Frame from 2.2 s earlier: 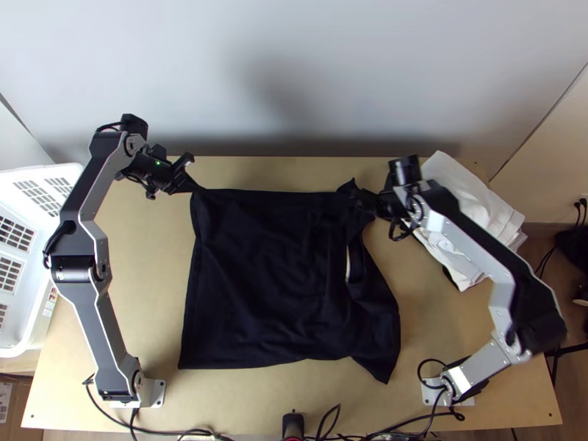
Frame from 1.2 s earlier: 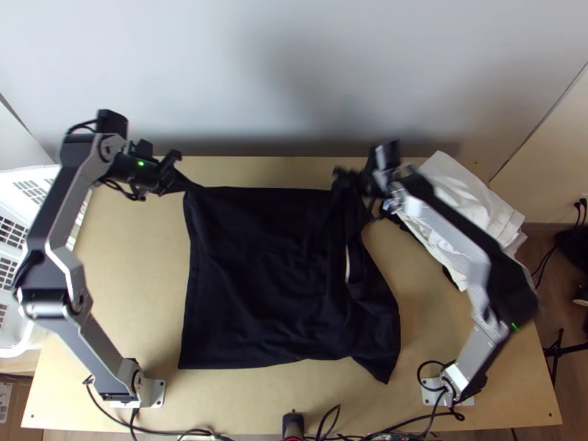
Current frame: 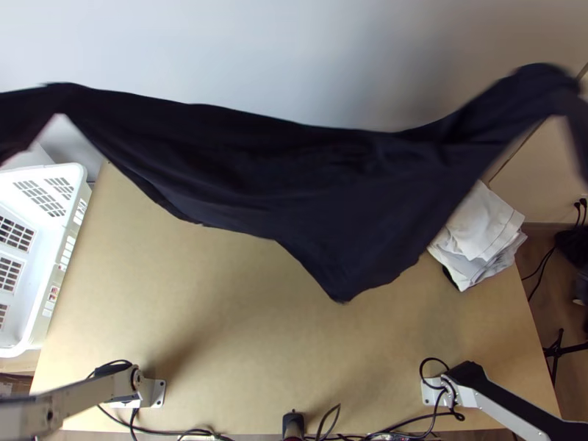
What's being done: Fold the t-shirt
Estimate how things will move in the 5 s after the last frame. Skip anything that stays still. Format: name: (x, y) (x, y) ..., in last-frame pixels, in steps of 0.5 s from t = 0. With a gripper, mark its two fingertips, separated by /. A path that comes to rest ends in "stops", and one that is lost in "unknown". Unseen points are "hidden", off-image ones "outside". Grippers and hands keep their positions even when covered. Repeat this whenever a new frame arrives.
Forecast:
dark navy t-shirt: (308, 176) (317, 294) (280, 352) (280, 317) (275, 296) (273, 290) (272, 287) stops
robot's left gripper: (80, 90)/(80, 90) outside (109, 204)/(109, 204) (190, 214)/(190, 214) (192, 186)/(192, 186) (192, 180)/(192, 180) (198, 186)/(198, 186) (185, 180)/(201, 163) (170, 194)/(190, 182) (167, 257)/(187, 256) (157, 290)/(176, 297)
robot's right gripper: (561, 80)/(561, 80) outside (501, 246)/(501, 246) (372, 225)/(372, 225) (358, 175)/(358, 175) (361, 174)/(361, 174) (357, 173)/(363, 179) (356, 194)/(371, 205) (362, 237)/(380, 247) (365, 289)/(385, 297) (359, 364)/(389, 363)

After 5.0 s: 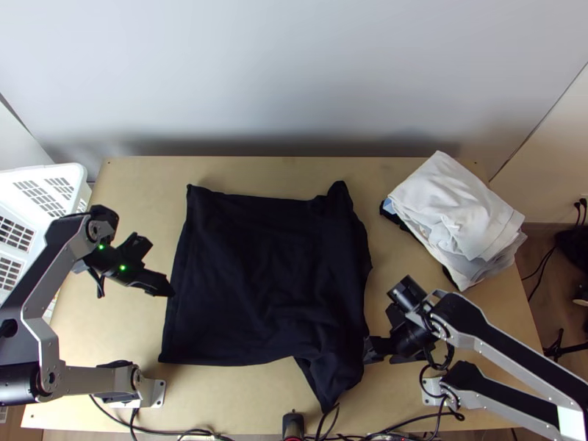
robot's left gripper: (157, 290)/(176, 297) (153, 286)/(173, 295) (170, 226)/(191, 222) (176, 214)/(197, 207) (171, 215)/(191, 208) (167, 215)/(187, 208) (165, 214)/(185, 206) (167, 216)/(187, 207) (176, 205)/(197, 198) (184, 183)/(204, 178) (186, 183)/(186, 183)
robot's right gripper: (359, 364)/(389, 363) (346, 335)/(372, 336) (345, 239)/(368, 252) (342, 213)/(364, 225) (346, 218)/(368, 227) (359, 224)/(362, 225) (353, 227)/(353, 227) (365, 224)/(365, 224) (367, 227)/(367, 227) (367, 229)/(367, 229) (369, 224)/(369, 224)

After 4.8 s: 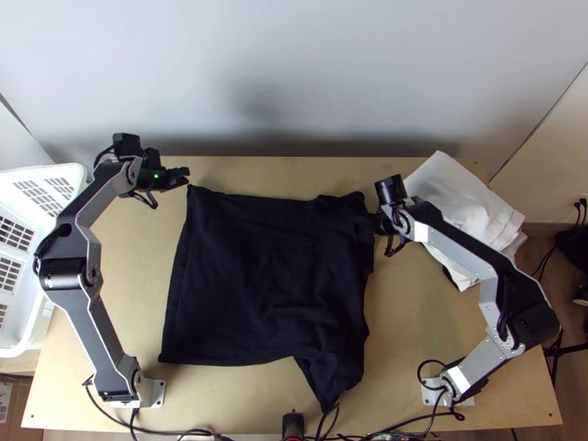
dark navy t-shirt: (271, 284) (272, 284) (272, 284) (266, 240) (245, 160) (241, 157) (251, 209) (261, 260) (263, 275) (258, 264) (257, 264)
robot's left gripper: (190, 182)/(191, 182) (179, 189)/(188, 185) (191, 197)/(203, 192) (183, 128)/(183, 128) (98, 37)/(98, 37) (3, 16)/(3, 15) (18, 97)/(18, 97) (134, 157)/(134, 157) (174, 184)/(174, 184) (176, 169)/(176, 169) (178, 170)/(178, 169)
robot's right gripper: (367, 226)/(368, 226) (371, 224)/(371, 224) (373, 227)/(373, 227) (374, 192)/(374, 192) (408, 99)/(408, 99) (458, 99)/(458, 99) (468, 197)/(468, 197) (391, 197)/(391, 197) (381, 194)/(381, 194) (368, 185)/(368, 185) (367, 180)/(367, 180)

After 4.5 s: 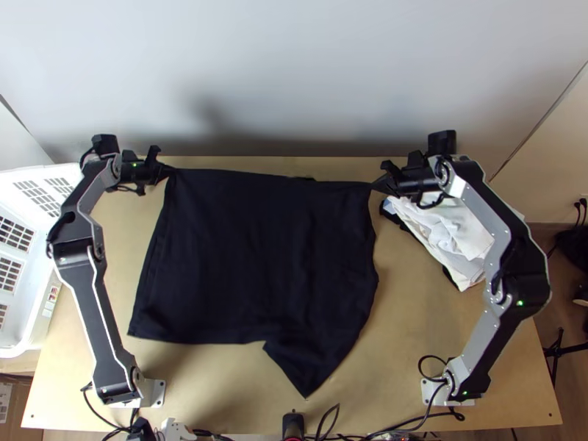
dark navy t-shirt: (258, 264) (257, 264) (257, 264) (256, 265) (255, 270) (255, 277) (254, 283) stops
robot's left gripper: (176, 169)/(176, 169) (178, 170)/(178, 169) (172, 170)/(172, 169) (155, 166)/(156, 166) (154, 179)/(154, 179) (154, 198)/(154, 198) (154, 222)/(154, 221) (151, 235)/(156, 229) (132, 224)/(146, 212) (128, 257)/(141, 246) (128, 270)/(142, 258)
robot's right gripper: (368, 185)/(368, 185) (367, 180)/(367, 180) (369, 194)/(369, 194) (371, 204)/(371, 204) (371, 209)/(371, 209) (372, 225)/(372, 225) (367, 249)/(367, 249) (356, 264)/(375, 272) (356, 262)/(384, 271) (338, 329)/(371, 333) (326, 337)/(351, 338)

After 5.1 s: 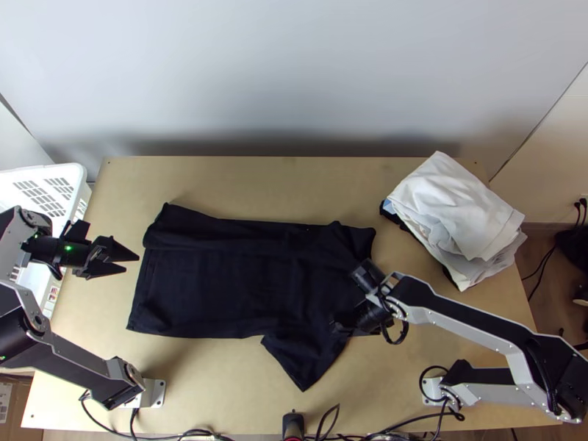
dark navy t-shirt: (254, 285) (254, 284) (255, 283) (255, 282) (256, 282) (257, 282) (257, 281) (260, 273) (259, 266) (255, 260) (254, 257)
robot's left gripper: (127, 271)/(141, 258) (111, 312)/(129, 298) (139, 329)/(155, 324) (154, 310)/(154, 310) (149, 302)/(151, 302) (136, 324)/(151, 325) (154, 317)/(154, 317) (146, 276)/(146, 276) (136, 268)/(136, 268) (135, 256)/(135, 256) (136, 242)/(136, 242)
robot's right gripper: (330, 336)/(345, 336) (337, 326)/(338, 326) (337, 324)/(337, 324) (340, 316)/(340, 316) (345, 317)/(346, 317) (346, 318)/(346, 318) (344, 316)/(345, 316) (346, 305)/(346, 305) (359, 298)/(359, 298) (357, 281)/(357, 281) (353, 271)/(354, 271)

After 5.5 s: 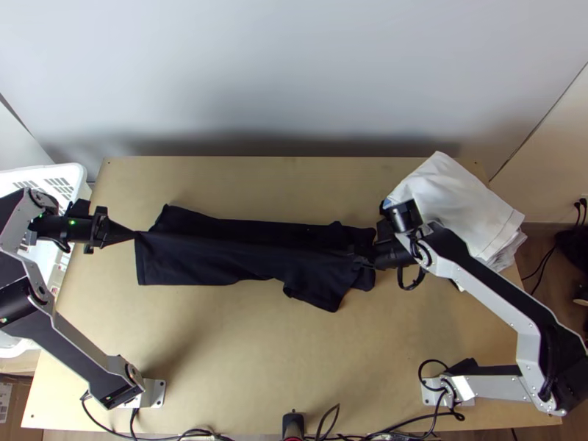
robot's left gripper: (139, 235)/(139, 235) (146, 223)/(146, 223) (155, 215)/(155, 215) (161, 216)/(161, 216) (161, 217)/(161, 217) (152, 220)/(166, 209) (123, 216)/(143, 204) (121, 231)/(140, 219) (150, 240)/(160, 225) (173, 241)/(180, 226) (187, 234)/(188, 233)
robot's right gripper: (349, 263)/(350, 263) (345, 255)/(346, 255) (350, 250)/(350, 251) (350, 253)/(351, 253) (339, 242)/(360, 254) (306, 214)/(334, 225) (238, 237)/(267, 244) (235, 239)/(262, 246) (236, 238)/(263, 245) (236, 233)/(263, 241) (241, 223)/(267, 232)

